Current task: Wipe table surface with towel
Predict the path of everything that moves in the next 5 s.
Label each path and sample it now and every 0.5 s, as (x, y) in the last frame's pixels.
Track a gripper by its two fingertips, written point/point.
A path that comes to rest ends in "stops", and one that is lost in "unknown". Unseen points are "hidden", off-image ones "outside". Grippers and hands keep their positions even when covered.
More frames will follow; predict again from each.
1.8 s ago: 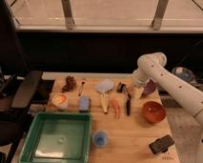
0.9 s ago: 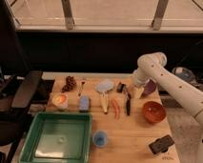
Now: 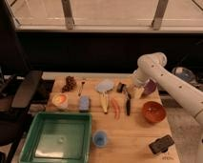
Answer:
light blue towel: (105, 86) (105, 86) (105, 86) (105, 86) (105, 86) (104, 86) (104, 87) (105, 88) (108, 87) (104, 86) (99, 90)
yellow banana: (104, 103) (104, 103) (104, 103) (104, 103) (104, 103) (104, 103) (104, 104) (105, 106) (106, 108) stops
robot's right gripper: (135, 99)/(128, 81) (134, 98)/(127, 80) (120, 93)/(110, 77) (107, 93)/(96, 78) (106, 94)/(95, 81) (108, 95)/(99, 84) (106, 91)/(103, 87) (109, 94)/(106, 90) (114, 92)/(111, 88) (110, 86)/(107, 83) (101, 91)/(98, 87)

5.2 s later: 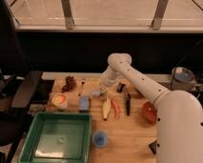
light blue towel: (97, 93) (108, 90) (109, 88) (97, 87) (90, 91) (100, 91) (107, 87) (100, 87) (88, 91) (101, 92) (108, 89)
robot's right gripper: (102, 95)/(98, 91) (113, 94)/(110, 90) (113, 89)/(109, 85) (100, 89)/(96, 85) (95, 94)/(91, 90) (108, 95)/(104, 92) (113, 90)/(109, 87) (102, 90)/(98, 86) (96, 95)/(92, 92) (107, 97)/(103, 94) (115, 93)/(111, 90)

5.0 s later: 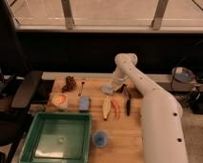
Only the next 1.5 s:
light blue towel: (108, 89) (102, 89) (95, 90) (91, 90)
robot's right gripper: (115, 93)/(111, 90) (105, 90)/(102, 86) (94, 91)/(90, 88) (101, 94)/(97, 90)

